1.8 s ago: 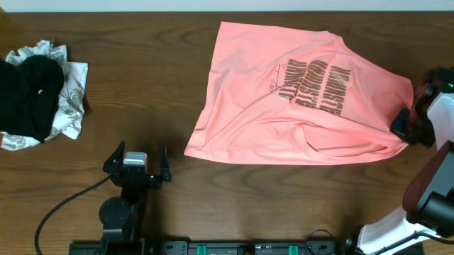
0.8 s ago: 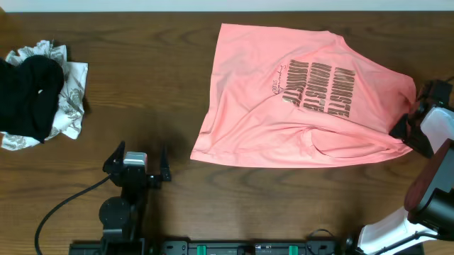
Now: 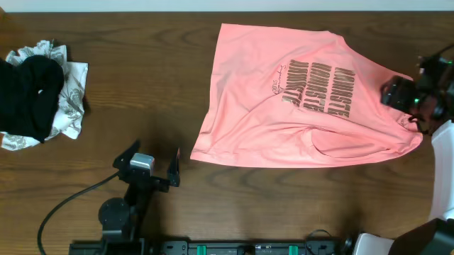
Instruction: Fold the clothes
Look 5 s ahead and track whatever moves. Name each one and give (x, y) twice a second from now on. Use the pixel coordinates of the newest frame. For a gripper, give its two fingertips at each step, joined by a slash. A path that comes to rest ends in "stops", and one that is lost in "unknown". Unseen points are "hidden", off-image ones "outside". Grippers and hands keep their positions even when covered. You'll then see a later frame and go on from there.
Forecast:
pink printed T-shirt: (297, 104) (297, 104) (297, 104) (297, 104) (297, 104) (297, 104) (294, 107) (291, 110) (288, 113) stops
robot's left gripper: (138, 141)/(175, 150) (142, 122)/(179, 132) (180, 72)/(210, 80) (230, 59)/(238, 62) (223, 82)/(224, 82) (224, 93)/(225, 94) (224, 100)/(224, 100) (219, 114)/(220, 114) (212, 131)/(213, 131) (196, 103)/(225, 105) (185, 126)/(219, 124)
robot's right gripper: (384, 86)/(408, 96) (355, 93)/(381, 99) (348, 96)/(376, 102) (349, 96)/(378, 102) (346, 104)/(374, 110) (345, 105)/(373, 111) (345, 106)/(374, 113) (346, 107)/(374, 114) (346, 108)/(374, 114) (346, 108)/(375, 115) (351, 110)/(383, 118)

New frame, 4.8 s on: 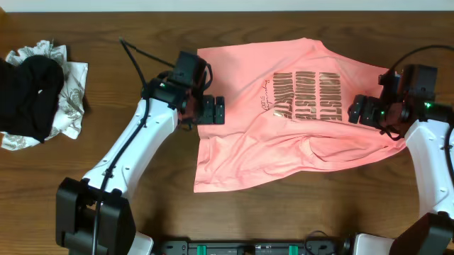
robot's left gripper: (189, 113)/(223, 113) (178, 145)/(213, 140) (189, 161)/(223, 154) (195, 172)/(231, 171) (176, 169)/(215, 166) (179, 171)/(216, 166) (185, 172)/(220, 167) (187, 183)/(221, 178) (191, 185)/(224, 180) (201, 181)/(231, 171) (201, 189)/(229, 173)
robot's right gripper: (350, 110)/(381, 117) (355, 110)/(387, 120) (363, 117)/(397, 131) stops

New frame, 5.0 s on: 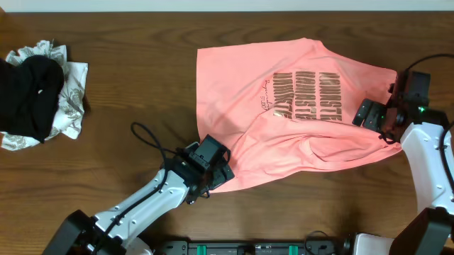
pink printed T-shirt: (287, 114) (287, 114) (287, 114) (287, 114) (287, 114) (287, 114) (287, 114) (290, 112) (295, 108) (297, 105) (297, 103)
robot's left gripper: (201, 189)/(229, 173) (207, 186)/(223, 177) (203, 187)/(226, 175) (194, 183)/(220, 175) (190, 189)/(217, 182) (198, 189)/(223, 182) (208, 186)/(213, 184) (217, 172)/(217, 172) (209, 136)/(210, 136) (212, 116)/(212, 116) (208, 112)/(212, 111)

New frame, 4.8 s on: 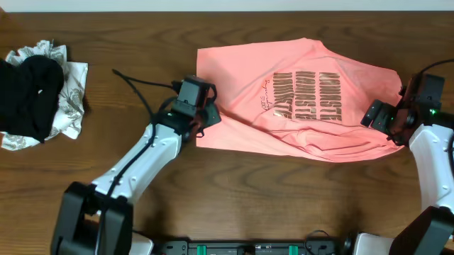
robot's left gripper: (209, 111)/(210, 111) (207, 106)/(218, 102) (202, 110)/(227, 108) (230, 129)/(230, 129) (233, 135)/(233, 135) (242, 137)/(242, 137) (241, 132)/(248, 134) (235, 129)/(249, 132) (231, 128)/(251, 133) stops
robot's right gripper: (369, 116)/(402, 133) (369, 116)/(402, 133) (369, 116)/(402, 133) (369, 116)/(402, 133) (369, 116)/(402, 133) (368, 116)/(400, 132) (314, 126)/(335, 126) (308, 146)/(328, 149) (305, 155)/(313, 163) (307, 149)/(315, 160) (308, 151)/(315, 163)

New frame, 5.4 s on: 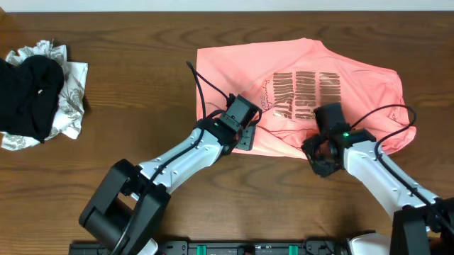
robot's left gripper: (229, 129)/(250, 134) (229, 129)/(250, 134) (229, 129)/(250, 134) (229, 129)/(250, 135) (229, 129)/(250, 134) (229, 129)/(250, 134) (229, 129)/(250, 134) (230, 129)/(248, 133) (225, 123)/(239, 126) (211, 115)/(225, 117) (206, 113)/(220, 114)
robot's right gripper: (308, 153)/(314, 164) (308, 153)/(314, 165) (308, 149)/(314, 163) (309, 149)/(314, 162) (310, 154)/(314, 163) (311, 151)/(311, 151) (310, 134)/(311, 135) (311, 124)/(316, 129) (304, 115)/(315, 122) (297, 110)/(325, 120) (333, 104)/(367, 113)

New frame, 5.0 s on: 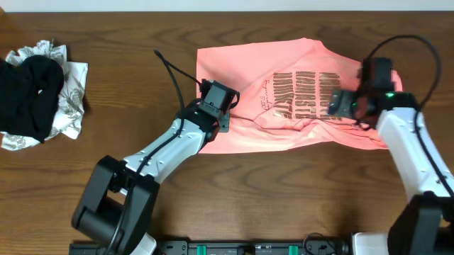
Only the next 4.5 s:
robot's left gripper: (206, 113)/(220, 114) (220, 125)/(234, 127) (219, 130)/(233, 131) (212, 132)/(226, 134) (208, 130)/(222, 131) stops
robot's right gripper: (333, 104)/(367, 113) (373, 120)/(388, 127) (383, 132)/(383, 132) (398, 141)/(398, 141) (398, 138)/(412, 149) (399, 139)/(407, 147) (397, 138)/(404, 145) (400, 136)/(400, 136) (403, 115)/(403, 115) (405, 115)/(406, 116)

